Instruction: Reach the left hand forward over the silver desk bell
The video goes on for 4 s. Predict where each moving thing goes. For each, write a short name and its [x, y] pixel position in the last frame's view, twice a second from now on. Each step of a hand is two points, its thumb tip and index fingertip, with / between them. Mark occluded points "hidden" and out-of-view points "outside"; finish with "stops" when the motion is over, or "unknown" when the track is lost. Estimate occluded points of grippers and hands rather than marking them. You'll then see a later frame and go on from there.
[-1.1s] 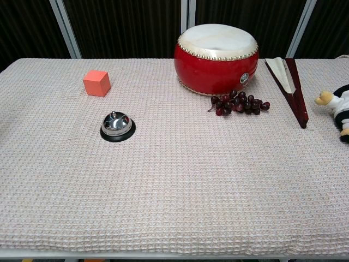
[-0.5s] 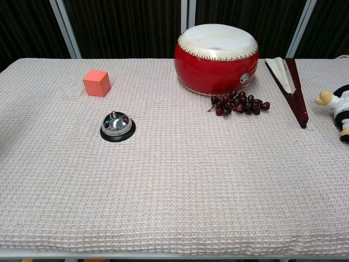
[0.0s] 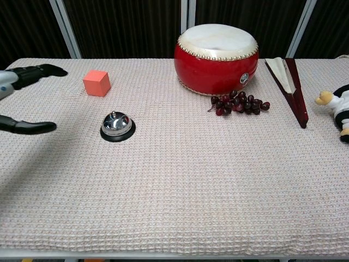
left robot hand: [56, 126]/[67, 73] [117, 146]/[129, 89] [152, 152]/[160, 97] [154, 146]/[161, 94] [154, 150]/[161, 100] [156, 143]/[161, 94] [157, 142]/[162, 95] [157, 141]/[162, 93] [153, 142]/[159, 95]

